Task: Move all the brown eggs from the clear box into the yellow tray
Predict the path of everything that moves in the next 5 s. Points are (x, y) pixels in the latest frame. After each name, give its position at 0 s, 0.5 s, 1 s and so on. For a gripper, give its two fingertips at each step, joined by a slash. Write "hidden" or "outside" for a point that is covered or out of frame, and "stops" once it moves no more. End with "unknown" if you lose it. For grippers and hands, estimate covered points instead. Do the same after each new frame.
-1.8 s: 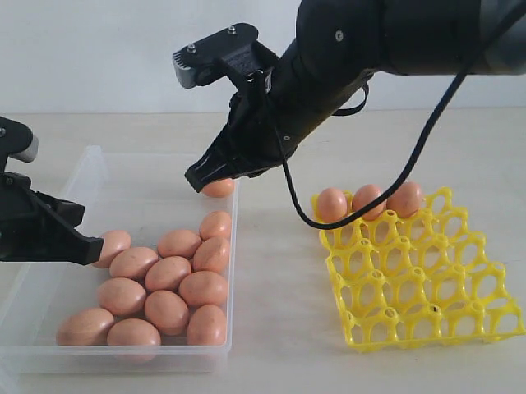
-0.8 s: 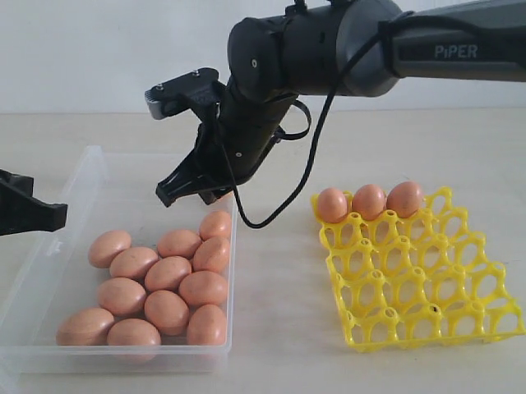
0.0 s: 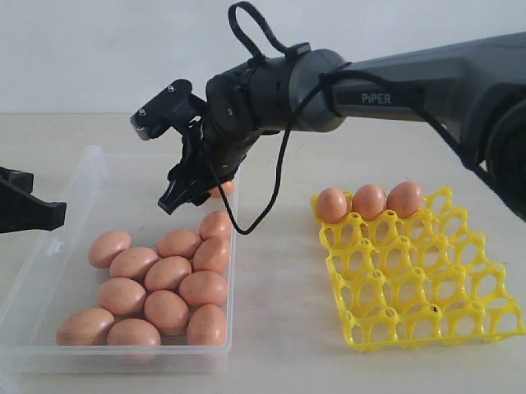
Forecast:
brown egg: (218, 185) (218, 185) (210, 185) (203, 185) (198, 186) (194, 187) (191, 189) (177, 190) (185, 186) (201, 184) (197, 185)
robot's left gripper: (23, 180)/(27, 181) (30, 182)/(34, 183) (30, 181)/(34, 182) (33, 181)/(37, 182) stops
robot's right gripper: (184, 198)/(210, 173) (198, 189)/(221, 167) (196, 198)/(218, 176) (202, 205)/(222, 183) (214, 204)/(227, 177) (201, 209)/(205, 179) (206, 201)/(205, 170) (205, 201)/(208, 171) (147, 109)/(177, 95) (168, 166)/(197, 159) (181, 183)/(205, 169)

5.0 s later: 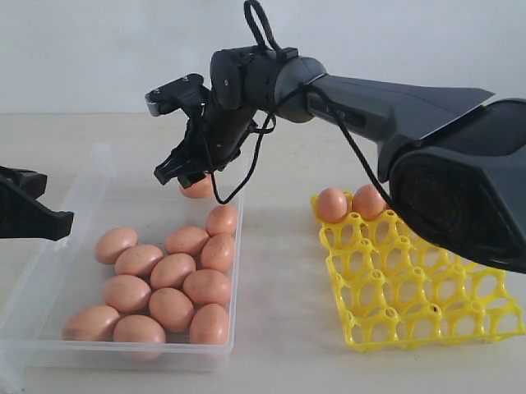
brown egg: (197, 185) (188, 181) (174, 186) (175, 185) (175, 184) (174, 183) (172, 191) (169, 204) (168, 219) stops
robot's right gripper: (181, 183)/(205, 169) (176, 182)/(199, 168) (188, 202)/(204, 181) (178, 213)/(190, 188) (182, 186)/(200, 163) (183, 186)/(202, 163) (188, 190)/(207, 167) (193, 195)/(211, 172) (195, 195)/(213, 172) stops

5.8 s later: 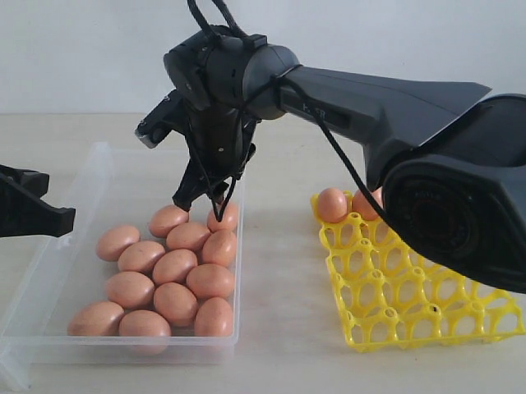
brown egg: (168, 221) (175, 221) (176, 221) (176, 221) (176, 221) (176, 221) (180, 219) (185, 218) (187, 218) (191, 216) (195, 215)
brown egg: (223, 218) (228, 219) (229, 219) (229, 219) (229, 219) (229, 219) (232, 220) (235, 221) (238, 204) (241, 165) (242, 134)
brown egg: (188, 237) (193, 239) (195, 239) (195, 239) (195, 239) (195, 239) (196, 240) (197, 240) (198, 240) (201, 240) (204, 240)
clear plastic box: (139, 257) (143, 257) (144, 257) (144, 257) (144, 257) (144, 257) (148, 257) (152, 257) (154, 257) (158, 258) (161, 259)
robot's right gripper: (215, 203)/(234, 180) (229, 200)/(247, 176) (234, 182)/(254, 158) (209, 172)/(237, 164) (202, 193)/(232, 184) (199, 207)/(231, 199) (209, 230)/(242, 225) (215, 225)/(246, 215) (219, 229)/(247, 217) (221, 238)/(247, 225) (211, 98)/(242, 86)

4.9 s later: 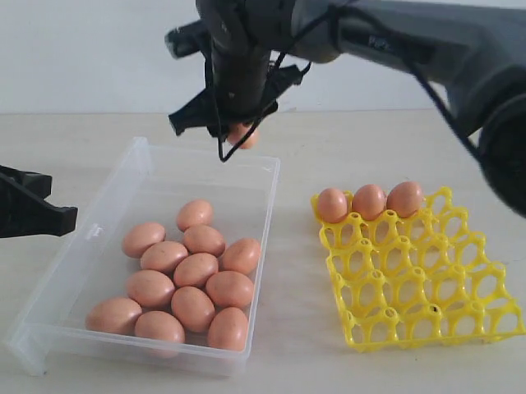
brown egg: (242, 134) hidden hidden hidden (491, 3) hidden (492, 124) (460, 156) (446, 176) (441, 184) (436, 190)
robot's left gripper: (42, 183)/(45, 183) (36, 181)/(40, 182) (37, 181)/(41, 182) (37, 181)/(41, 182) (31, 179)/(35, 180) (32, 192)/(36, 193) stops
robot's right gripper: (219, 131)/(248, 119) (280, 59)/(318, 46) (445, 114)/(488, 115) (438, 132)/(476, 121) outside (442, 75)/(482, 59) (465, 124)/(501, 121) (432, 156)/(462, 157) (427, 169)/(456, 170) (424, 177)/(453, 178) (413, 177)/(455, 177)

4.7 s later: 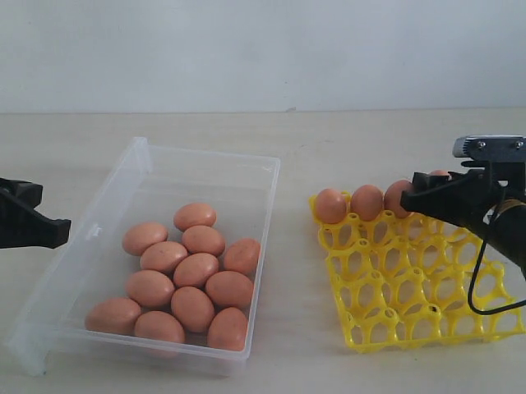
brown egg: (439, 186) (434, 192) (431, 196) stops
robot's left gripper: (32, 191)/(36, 192) (32, 191)/(36, 192) (33, 192)/(37, 193) (36, 198)/(39, 199) (182, 189)/(185, 190) (87, 136)/(90, 138) (140, 211)/(141, 214) (180, 194)/(185, 204) (185, 174)/(205, 204) (192, 197)/(208, 227) (191, 207)/(208, 235)
robot's right gripper: (421, 179)/(450, 179) (414, 157)/(456, 155) (331, 123)/(346, 116) (219, 122)/(245, 106) (368, 105)/(382, 97) (417, 96)/(417, 96) (409, 103)/(410, 103) (406, 115)/(406, 115) (404, 122)/(404, 122) (402, 124)/(403, 124) (399, 125)/(399, 125)

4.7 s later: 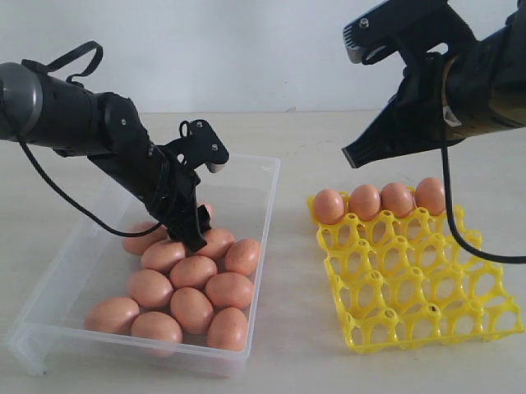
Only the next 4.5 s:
brown egg: (194, 217) (193, 218) (195, 222) (208, 208) (282, 189) (355, 170) (359, 200) (351, 214) (352, 219) (352, 220)
robot's left gripper: (191, 208)/(207, 237) (192, 207)/(209, 235) (189, 214)/(214, 229) (197, 178)/(225, 190) (307, 119)/(326, 144) (361, 159)/(374, 186) (361, 195)/(373, 218) (354, 206)/(367, 228) (354, 213)/(367, 235) (355, 213)/(367, 236)
robot's right gripper: (400, 124)/(400, 124) (400, 125)/(400, 125) (389, 122)/(389, 122) (390, 119)/(390, 119) (457, 60)/(457, 60) outside (524, 13)/(524, 13) stops

